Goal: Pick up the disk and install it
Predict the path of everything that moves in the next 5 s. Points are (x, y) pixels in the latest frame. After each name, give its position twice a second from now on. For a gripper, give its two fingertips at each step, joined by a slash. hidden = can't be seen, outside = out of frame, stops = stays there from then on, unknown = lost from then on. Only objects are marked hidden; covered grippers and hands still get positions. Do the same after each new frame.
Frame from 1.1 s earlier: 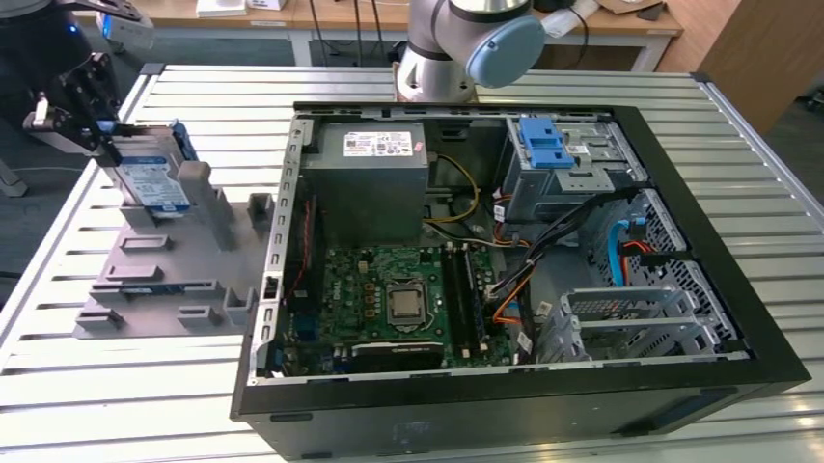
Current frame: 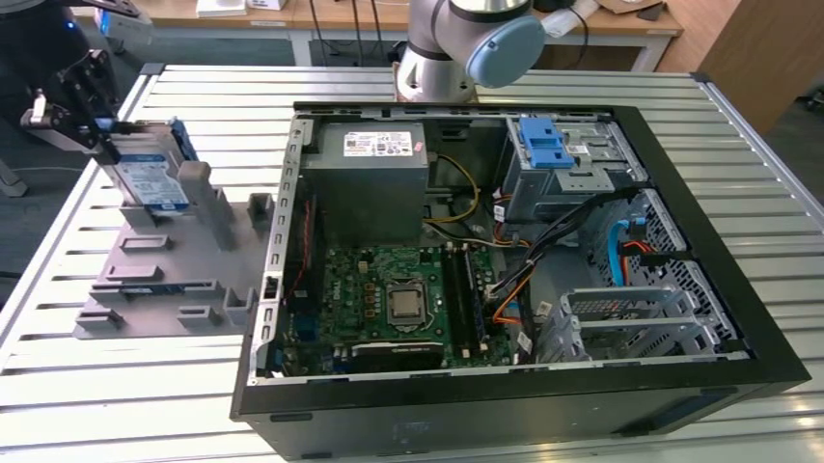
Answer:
hard disk in blue caddy: (153, 171) (151, 168) (150, 166) (148, 163) (146, 160) (145, 158) (143, 155) (142, 153) (141, 150) stops
gripper: (120, 148)/(112, 163) (119, 145)/(110, 161) (117, 142)/(108, 158) (115, 139)/(106, 155) (113, 136)/(104, 152) (111, 133)/(102, 149) (110, 131)/(100, 146) (108, 128)/(98, 143) (106, 125)/(96, 140) stops

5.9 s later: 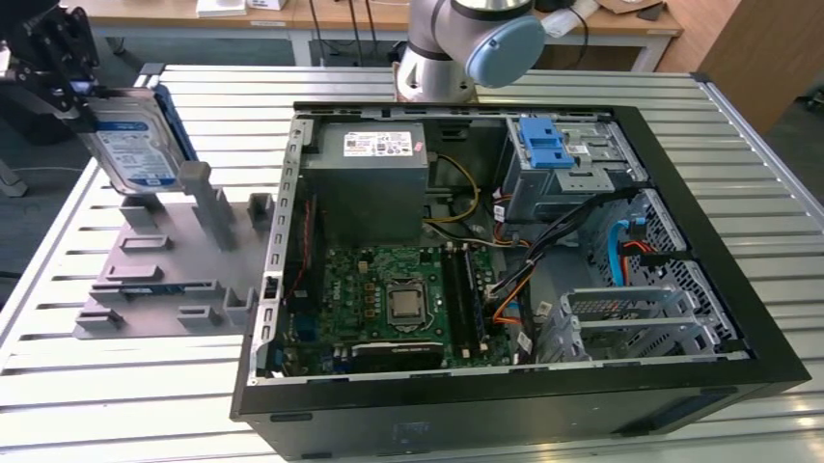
hard disk in blue caddy: (136, 141) (136, 139) (134, 136) (133, 134) (132, 131) (130, 128) (128, 125) (128, 123) (127, 120) stops
gripper: (100, 116)/(90, 131) (99, 114)/(89, 129) (97, 111)/(87, 127) (95, 108)/(85, 123) (93, 104)/(82, 120) (91, 100)/(80, 116) (89, 97)/(78, 112) (87, 94)/(76, 109) (85, 91)/(74, 106) (83, 87)/(72, 103) (81, 84)/(69, 100)

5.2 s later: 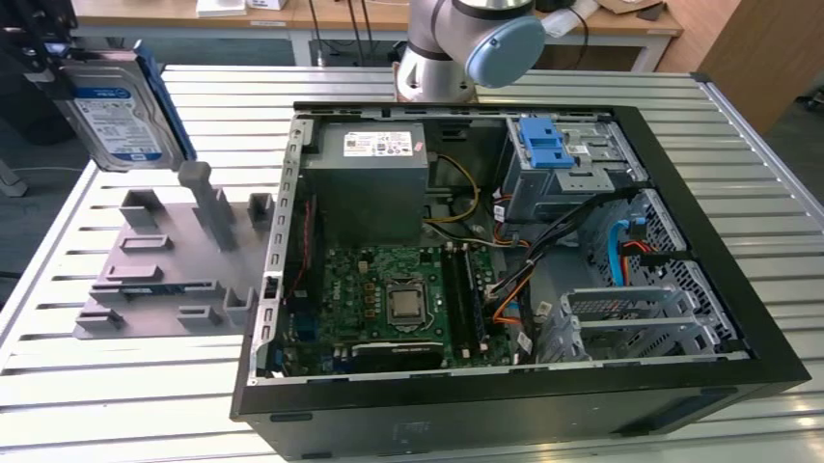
hard disk in blue caddy: (124, 113) (122, 110) (121, 108) (120, 105) (119, 102) (118, 100) (116, 96) (115, 94) (114, 91) stops
gripper: (80, 83)/(69, 99) (78, 80)/(66, 95) (76, 77)/(65, 93) (75, 74)/(63, 90) (73, 71)/(61, 86) (71, 68)/(58, 83) (69, 65)/(56, 80) (67, 62)/(54, 77) (65, 59)/(52, 74) (63, 56)/(50, 71) (61, 53)/(48, 68)

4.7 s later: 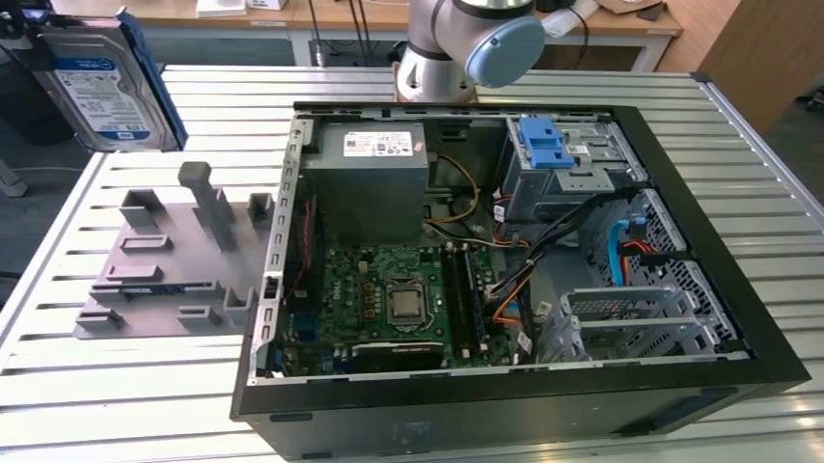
hard disk in blue caddy: (112, 87) (111, 85) (109, 82) (108, 79) (106, 76) (105, 73) (103, 70) (101, 67) (100, 64) (99, 61) (97, 58)
gripper: (63, 55)/(50, 70) (61, 51)/(47, 67) (59, 48)/(45, 63) (57, 45)/(43, 60) (55, 42)/(41, 57) (53, 38)/(39, 54) (51, 36)/(37, 51) (49, 33)/(35, 47) (47, 29)/(33, 44) (44, 25)/(30, 40) (42, 21)/(27, 36)

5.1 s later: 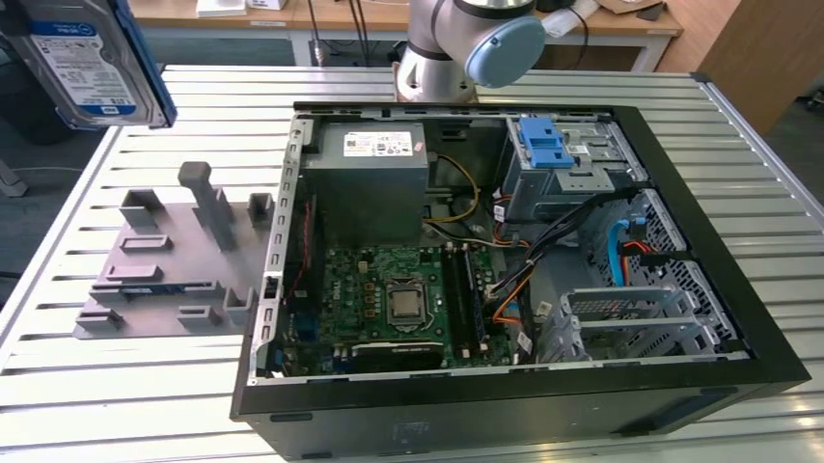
hard disk in blue caddy: (97, 58) (95, 55) (93, 51) (92, 48) (90, 44) (88, 41) (87, 38) (85, 34) (84, 31) (81, 26) (80, 23)
gripper: (41, 20)/(27, 35) (39, 17)/(24, 32) (37, 13)/(22, 28) (35, 10)/(19, 24) (33, 6)/(17, 20) (30, 2)/(14, 16) outside/(11, 12) outside/(9, 8) outside/(6, 3) outside outside

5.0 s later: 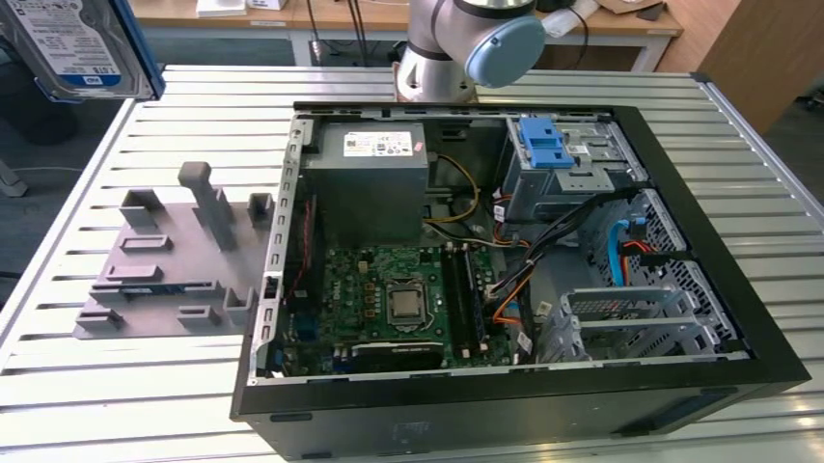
hard disk in blue caddy: (80, 23) (81, 23) (82, 23) (84, 23) (87, 25) (90, 27) (93, 29) (96, 32) (99, 34) stops
gripper: outside outside outside outside outside outside outside/(11, 1) outside/(17, 2) outside/(24, 3) stops

